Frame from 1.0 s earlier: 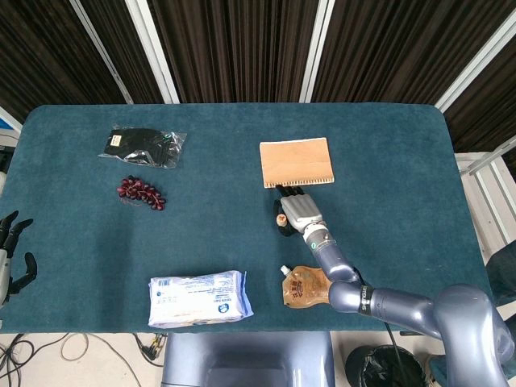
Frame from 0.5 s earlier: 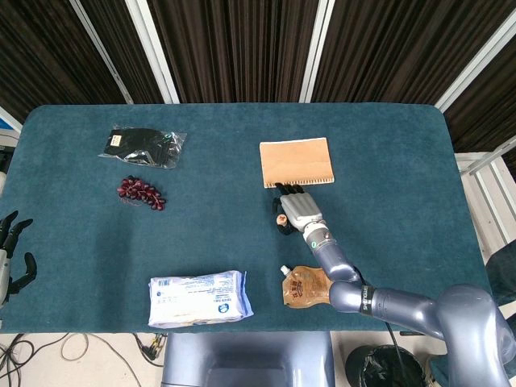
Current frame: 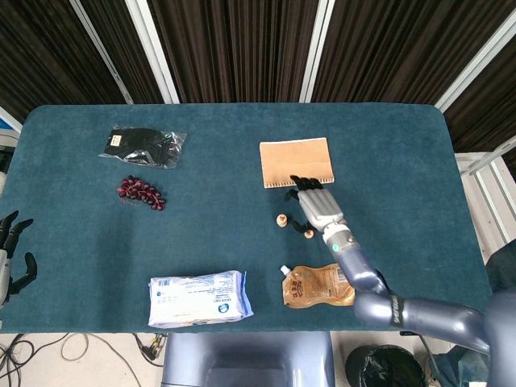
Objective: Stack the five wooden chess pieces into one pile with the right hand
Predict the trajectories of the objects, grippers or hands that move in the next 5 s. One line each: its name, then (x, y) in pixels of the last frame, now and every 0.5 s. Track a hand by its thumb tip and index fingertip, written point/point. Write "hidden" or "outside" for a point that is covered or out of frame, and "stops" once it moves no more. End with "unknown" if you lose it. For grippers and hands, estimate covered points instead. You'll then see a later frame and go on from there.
round wooden chess piece: (309, 234) (309, 234) (309, 234) (309, 234) (309, 234) (309, 234) (309, 235) (308, 234) (298, 225) (283, 220) (280, 219)
right robot hand: (292, 222)/(286, 199) (316, 242)/(310, 219) (315, 244)/(310, 223) (313, 242)/(309, 228) (311, 240)/(309, 228) (310, 240)/(308, 229) (309, 241)/(308, 231) (308, 239)/(307, 229) (298, 231)/(296, 220) (284, 226)/(280, 215) (280, 225)/(277, 214)

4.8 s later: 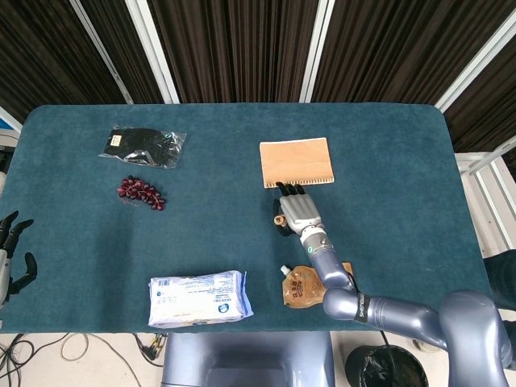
right robot hand: (280, 226)/(277, 215) (281, 224)/(278, 213) (282, 223)/(279, 212) (282, 223)/(279, 212) (281, 223)/(279, 213) (281, 224)/(279, 214) (281, 224)/(278, 213) (281, 217)/(280, 202) (328, 227)/(324, 193) (368, 254)/(366, 218) (400, 276)/(400, 239)

